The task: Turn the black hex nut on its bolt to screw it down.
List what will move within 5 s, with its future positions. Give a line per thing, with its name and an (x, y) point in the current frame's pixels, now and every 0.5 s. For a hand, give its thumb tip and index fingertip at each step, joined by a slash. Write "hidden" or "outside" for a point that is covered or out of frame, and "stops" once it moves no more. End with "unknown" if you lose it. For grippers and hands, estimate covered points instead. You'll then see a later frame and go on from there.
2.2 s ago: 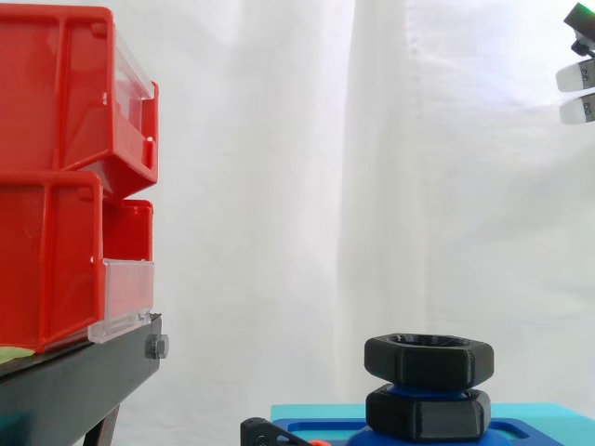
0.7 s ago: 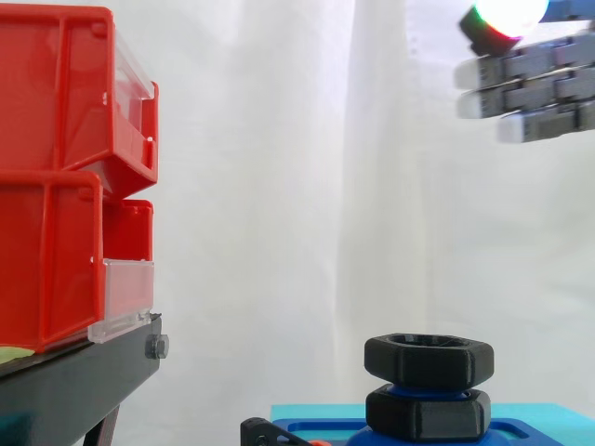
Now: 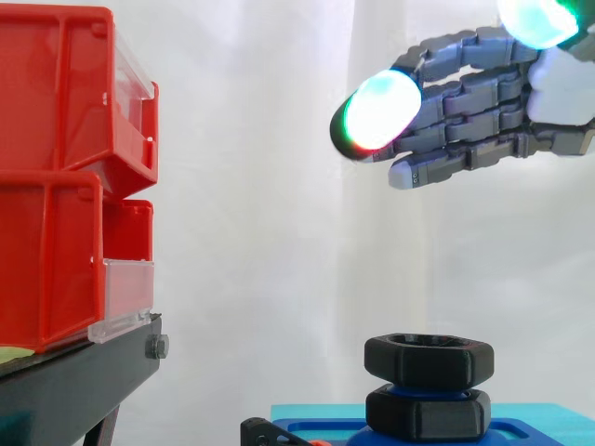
five-fingered robot hand: (517, 20)/(364, 138) (492, 80)/(353, 185) (466, 139)/(342, 232) (447, 197)/(332, 284) (426, 235)/(311, 323) (406, 272)/(292, 358) (416, 307)/(305, 395) (416, 293)/(324, 385) (428, 299)/(338, 389) (431, 304)/(348, 387) (429, 304)/(351, 382)

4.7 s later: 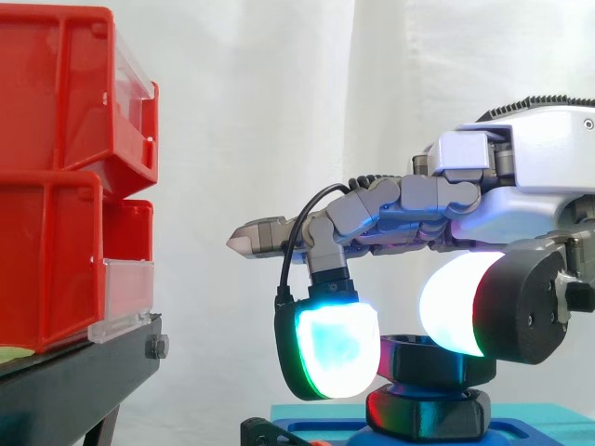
five-fingered robot hand: (430, 307)/(351, 386) (428, 303)/(351, 379) (418, 277)/(336, 354) (408, 250)/(318, 329) (420, 274)/(329, 359) (433, 298)/(339, 389) (442, 317)/(348, 411) (439, 314)/(347, 404) (437, 310)/(346, 396) (430, 293)/(340, 376) (423, 258)/(329, 348)

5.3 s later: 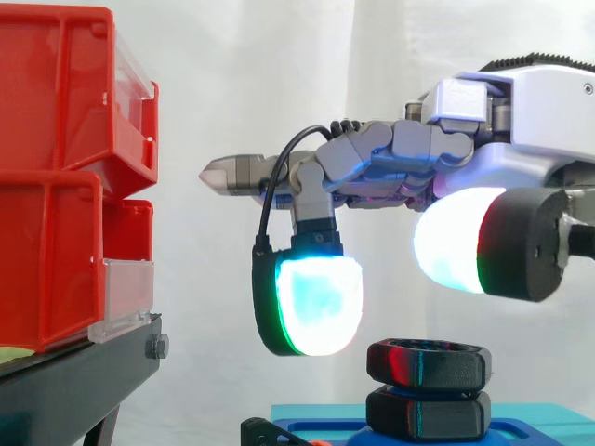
five-fingered robot hand: (425, 242)/(325, 344) (448, 273)/(344, 380) (442, 279)/(349, 382) (435, 285)/(352, 380) (428, 281)/(353, 364) (423, 230)/(350, 316) (424, 202)/(346, 297) (433, 231)/(353, 328) (437, 251)/(357, 344) (441, 263)/(364, 351) (451, 281)/(372, 366)

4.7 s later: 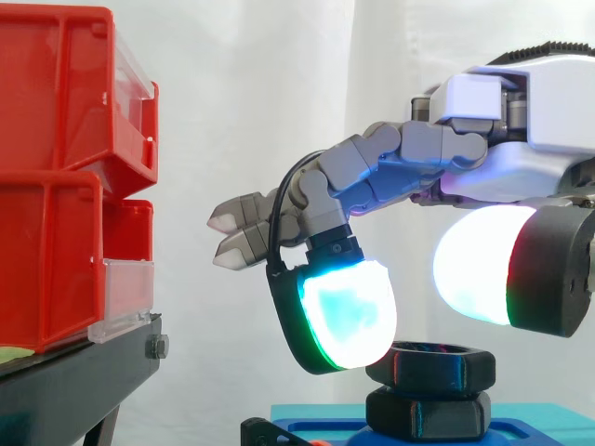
five-fingered robot hand: (443, 267)/(366, 354) (456, 290)/(377, 374) (452, 292)/(369, 373) (447, 295)/(362, 372) (443, 297)/(355, 372) (453, 293)/(360, 362) (451, 271)/(356, 342) (439, 243)/(339, 321) (445, 259)/(340, 338) (451, 290)/(350, 360) (452, 307)/(353, 365)

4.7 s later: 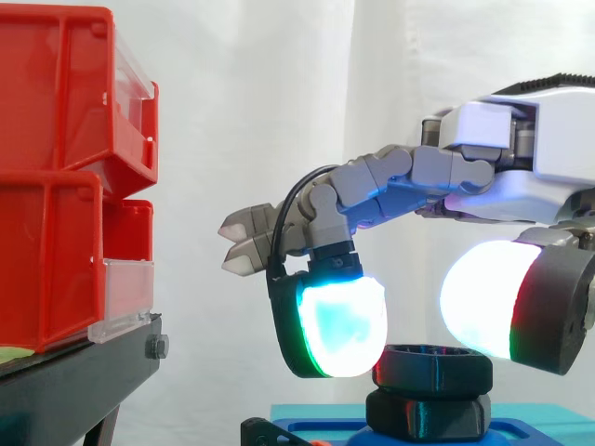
five-fingered robot hand: (451, 298)/(353, 364) (453, 313)/(353, 365) (456, 328)/(353, 366) (456, 329)/(352, 367) (455, 327)/(352, 369) (449, 322)/(351, 369) (447, 304)/(352, 357) (452, 282)/(355, 338) (455, 287)/(349, 337) (442, 331)/(330, 363) (429, 375)/(311, 389)

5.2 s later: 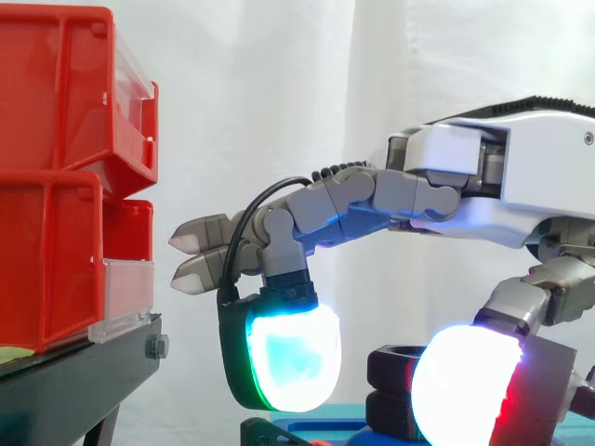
five-fingered robot hand: (424, 393)/(303, 400) (484, 333)/(317, 378) (496, 334)/(320, 380) (496, 349)/(321, 387) (496, 364)/(322, 395) (479, 383)/(321, 387) (510, 389)/(331, 395) (512, 395)/(338, 397) (503, 399)/(341, 395) (501, 400)/(344, 393) (500, 399)/(347, 391)

